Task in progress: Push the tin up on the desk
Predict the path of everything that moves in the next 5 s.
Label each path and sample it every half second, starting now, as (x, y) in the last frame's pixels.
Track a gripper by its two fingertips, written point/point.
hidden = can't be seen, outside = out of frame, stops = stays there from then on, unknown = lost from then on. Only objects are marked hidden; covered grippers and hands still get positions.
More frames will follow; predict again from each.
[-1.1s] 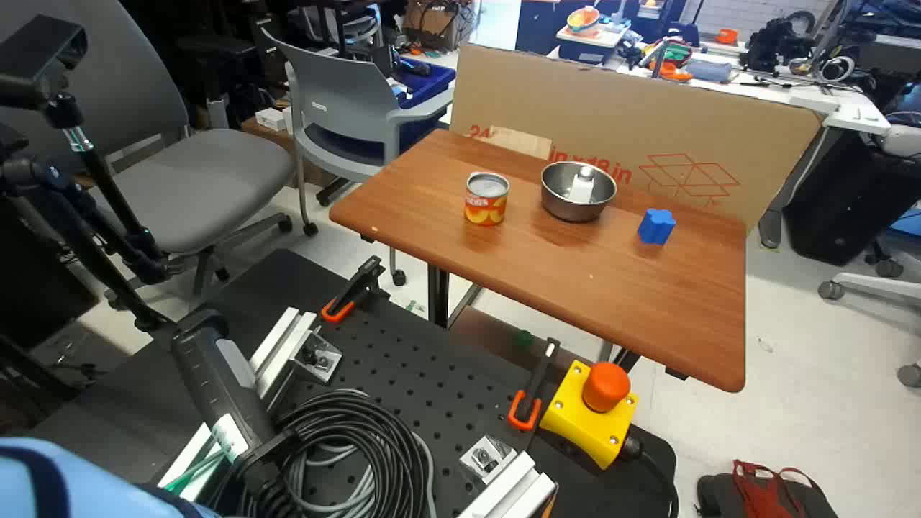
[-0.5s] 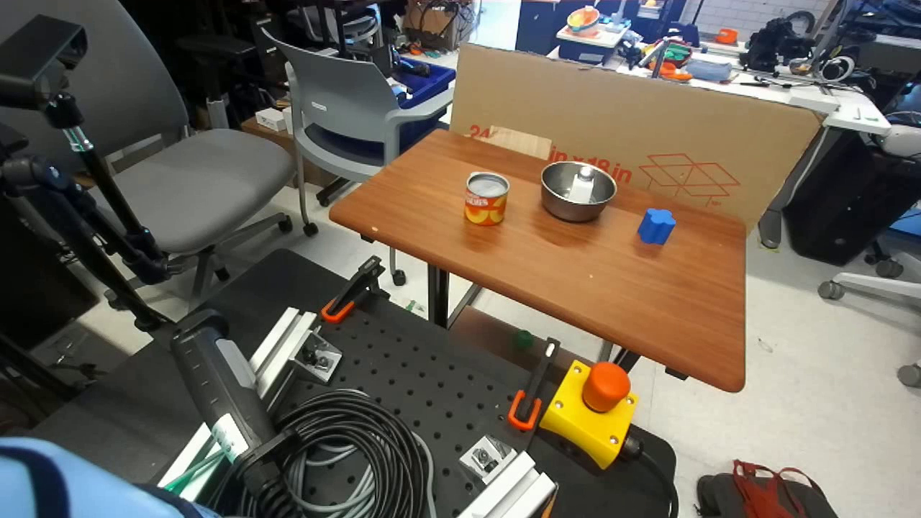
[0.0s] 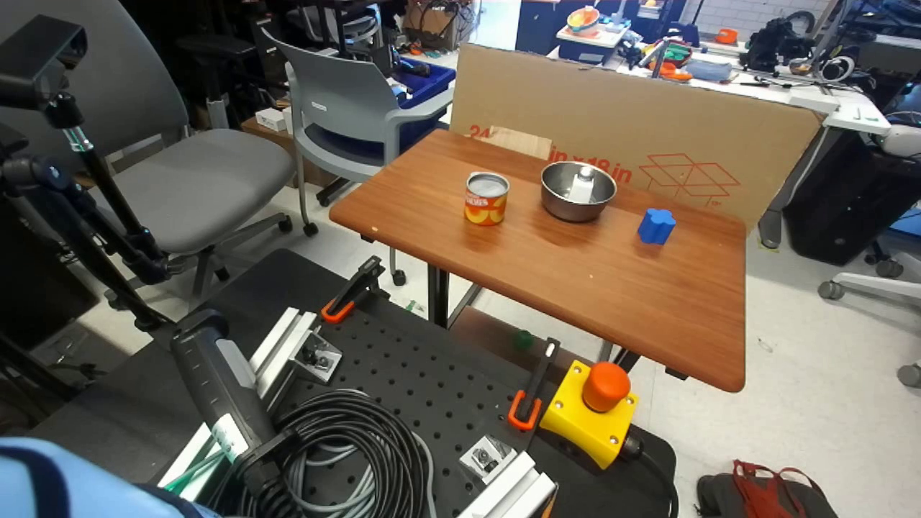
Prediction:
orange labeled tin can: (486, 199) (486, 199) (486, 199) (486, 199) (486, 199) (486, 199) (486, 199) (490, 195) (501, 183) (514, 164) (522, 160)
gripper: outside outside outside (516, 61)/(455, 30) (491, 145)/(448, 116) (484, 195)/(438, 174) (528, 224)/(473, 213) (539, 232)/(484, 230) (544, 192)/(495, 193) (545, 167)/(502, 171) (549, 148)/(507, 154)

